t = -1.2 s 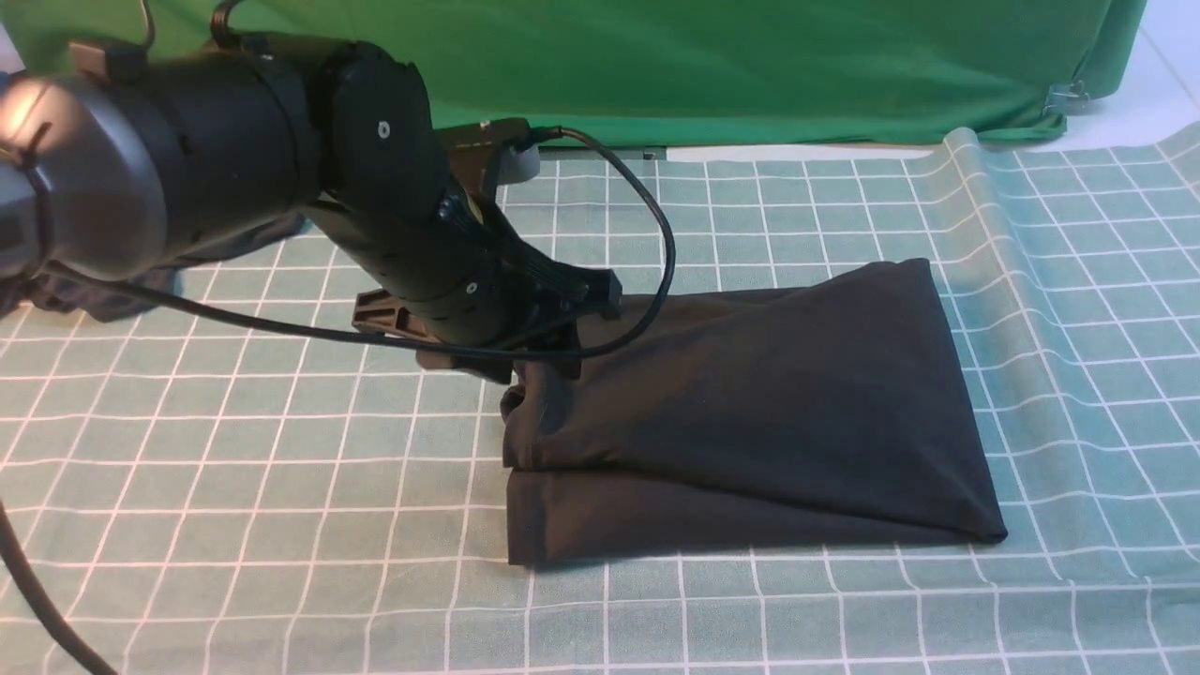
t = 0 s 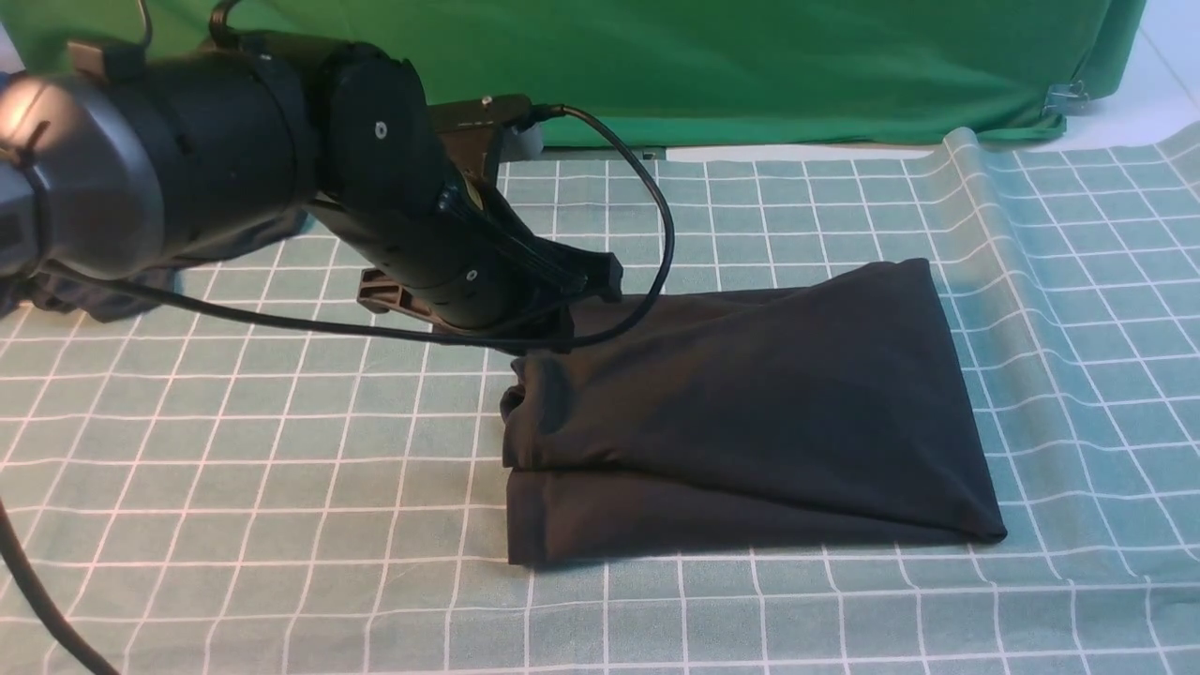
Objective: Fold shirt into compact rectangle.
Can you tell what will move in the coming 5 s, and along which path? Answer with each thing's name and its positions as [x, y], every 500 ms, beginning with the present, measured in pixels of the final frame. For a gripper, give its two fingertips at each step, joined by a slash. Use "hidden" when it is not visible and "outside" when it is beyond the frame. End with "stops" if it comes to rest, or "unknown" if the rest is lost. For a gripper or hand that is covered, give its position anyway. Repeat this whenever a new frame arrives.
robot's left gripper: [528, 340]/[562, 340] [525, 286]/[526, 286] [354, 360]/[355, 361] [138, 444]/[140, 445] [169, 520]/[172, 521] [42, 552]/[45, 551] [54, 568]/[57, 568] stops

